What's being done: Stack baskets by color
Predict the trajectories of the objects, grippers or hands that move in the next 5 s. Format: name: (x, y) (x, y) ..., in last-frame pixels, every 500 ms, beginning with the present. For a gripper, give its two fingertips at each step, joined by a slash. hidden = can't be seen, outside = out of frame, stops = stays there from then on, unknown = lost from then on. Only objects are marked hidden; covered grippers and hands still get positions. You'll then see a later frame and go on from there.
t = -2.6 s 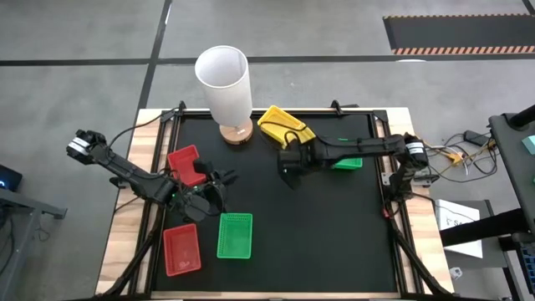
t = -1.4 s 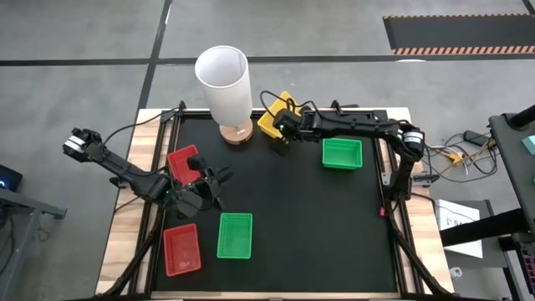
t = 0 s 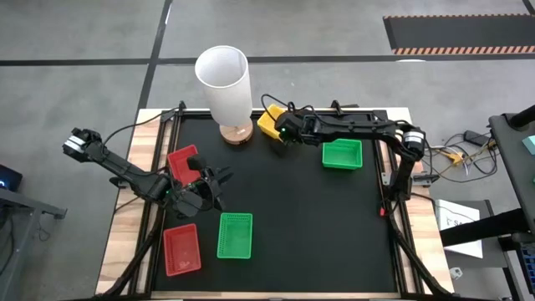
green plastic basket: (235, 236) (235, 236) (235, 236) (235, 236) (235, 236) (235, 236) (239, 227) (249, 213) (270, 188) (302, 158) (333, 145)
left gripper: (230, 166)/(234, 173) (233, 170)/(237, 177) (235, 173)/(239, 181) stops
right gripper: (279, 139)/(283, 131) (281, 170)/(284, 160) (282, 202)/(285, 188) (273, 217)/(275, 204) (260, 228)/(261, 217) (247, 239)/(248, 230) (248, 233)/(249, 228) (255, 220)/(256, 217) (274, 198)/(274, 194) (303, 172)/(304, 167) (332, 158)/(333, 154)

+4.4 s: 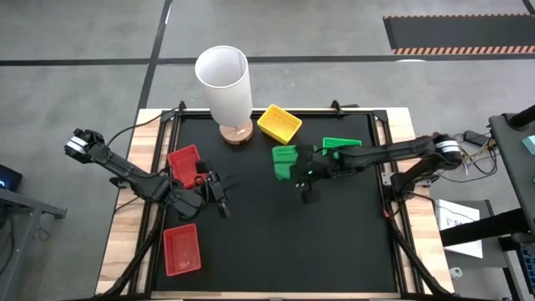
green plastic basket: (294, 161) (331, 145) (341, 144) (341, 145) (342, 146) (341, 151) stops
left gripper: (236, 174)/(240, 182) (236, 174)/(240, 182) (236, 174)/(240, 182) (236, 174)/(240, 182) (236, 174)/(240, 182) (236, 174)/(240, 182) (236, 174)/(240, 182) (236, 174)/(240, 182) (236, 174)/(240, 182) (236, 174)/(240, 182) (242, 206)/(243, 215)
right gripper: (297, 175)/(297, 171) (330, 159)/(331, 155) (339, 156)/(340, 152) (339, 157)/(340, 153) (338, 158)/(340, 153) (337, 159)/(339, 149) (326, 149)/(330, 137) (316, 147)/(320, 135) (308, 163)/(310, 152) (295, 195)/(298, 186) (294, 199)/(297, 191)

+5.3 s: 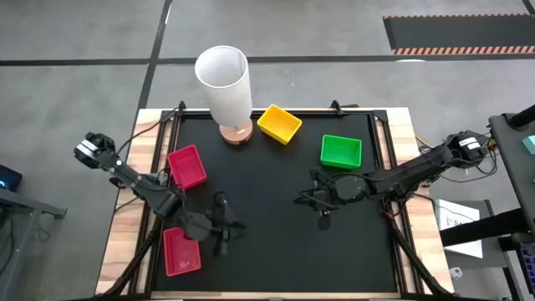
red plastic basket: (181, 249) (181, 249) (181, 249) (181, 249) (181, 249) (183, 249) (191, 231) (204, 190) (201, 168) (188, 163) (184, 162)
left gripper: (246, 226)/(244, 234) (213, 260)/(203, 268) (188, 267)/(180, 278) (185, 265)/(180, 277) (184, 268)/(182, 275) (185, 270)/(184, 274) (194, 251)/(193, 255) (206, 209)/(205, 213) (205, 186)/(204, 190) (195, 180)/(195, 184) (191, 178)/(192, 182)
right gripper: (293, 201)/(297, 194) (295, 203)/(298, 195) (295, 205)/(298, 198) (295, 206)/(298, 198) (295, 206)/(298, 198) (296, 206)/(299, 198) (302, 204)/(305, 196) (307, 202)/(310, 193) stops

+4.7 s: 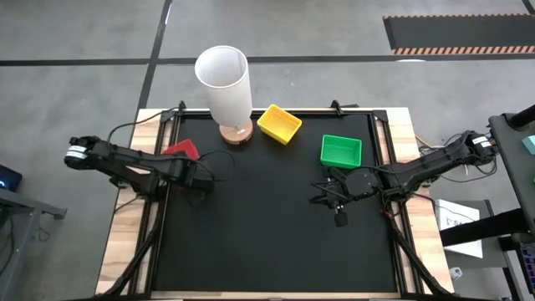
left gripper: (191, 177)/(191, 181) (191, 178)/(192, 183) (191, 176)/(194, 186) (222, 181)/(221, 189) (214, 173)/(213, 178) stops
right gripper: (308, 201)/(312, 193) (308, 201)/(312, 193) (309, 201)/(312, 193) (308, 200)/(310, 192) (326, 178)/(327, 173) (343, 176)/(344, 171) (347, 174)/(349, 170) (343, 173)/(344, 170) stops

